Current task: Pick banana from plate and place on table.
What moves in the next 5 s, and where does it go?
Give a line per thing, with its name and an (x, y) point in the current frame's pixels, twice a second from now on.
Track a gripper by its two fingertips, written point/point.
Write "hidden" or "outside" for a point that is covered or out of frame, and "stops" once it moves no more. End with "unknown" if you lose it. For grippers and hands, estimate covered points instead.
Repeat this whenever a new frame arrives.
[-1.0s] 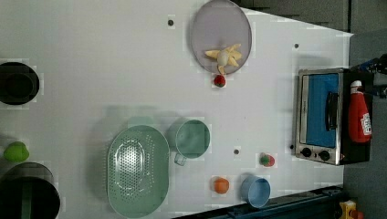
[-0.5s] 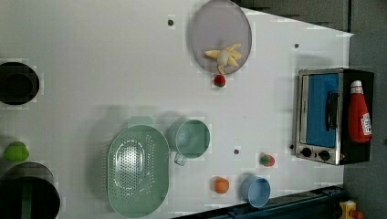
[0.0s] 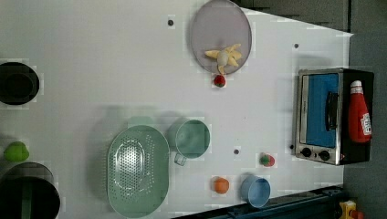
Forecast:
peeled toy banana: (224, 57) (224, 57) (224, 57) (224, 57) (226, 59) (229, 62) (235, 63) (287, 48) (358, 50) (331, 87) (263, 121)
black robot gripper: outside (284, 66)/(302, 90) (266, 50)/(282, 76) (245, 39)/(258, 65) (231, 44)/(242, 65) (224, 57)/(231, 70) (221, 68)/(225, 75) (269, 55)/(275, 64) (339, 57)/(348, 66) (315, 94)/(319, 103) (253, 128)/(259, 135)

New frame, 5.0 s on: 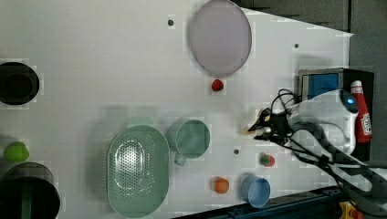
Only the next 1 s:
peeled toy banana: (257, 123) (251, 125) (248, 123)
black robot gripper: (248, 131)/(254, 138) (248, 116)/(260, 135) (302, 88)/(313, 116)

